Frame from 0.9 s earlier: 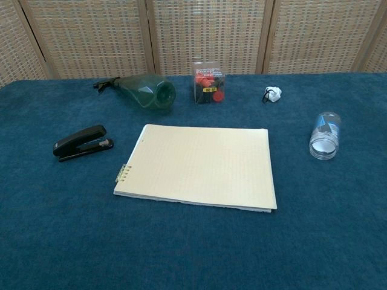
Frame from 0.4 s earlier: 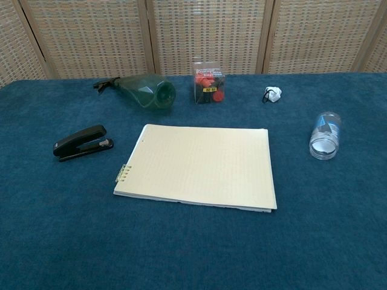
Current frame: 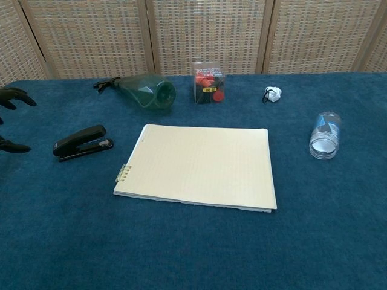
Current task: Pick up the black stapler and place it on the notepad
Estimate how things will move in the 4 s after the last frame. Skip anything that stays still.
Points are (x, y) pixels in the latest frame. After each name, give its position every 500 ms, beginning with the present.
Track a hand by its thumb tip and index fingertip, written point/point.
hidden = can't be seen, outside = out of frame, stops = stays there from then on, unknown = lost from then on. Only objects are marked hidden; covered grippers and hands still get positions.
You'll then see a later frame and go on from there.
black stapler: (83, 143) (83, 143) (84, 141) (85, 135) (113, 103) (179, 126) (204, 155) (203, 166) (203, 164)
robot hand: (30, 149)/(36, 105) (76, 156)/(75, 134) (87, 151)/(80, 133) (86, 145)/(81, 127) (112, 114)/(107, 91) (175, 138)/(176, 115) (203, 164)/(205, 143) (195, 172)/(216, 112) (117, 110)/(132, 42)

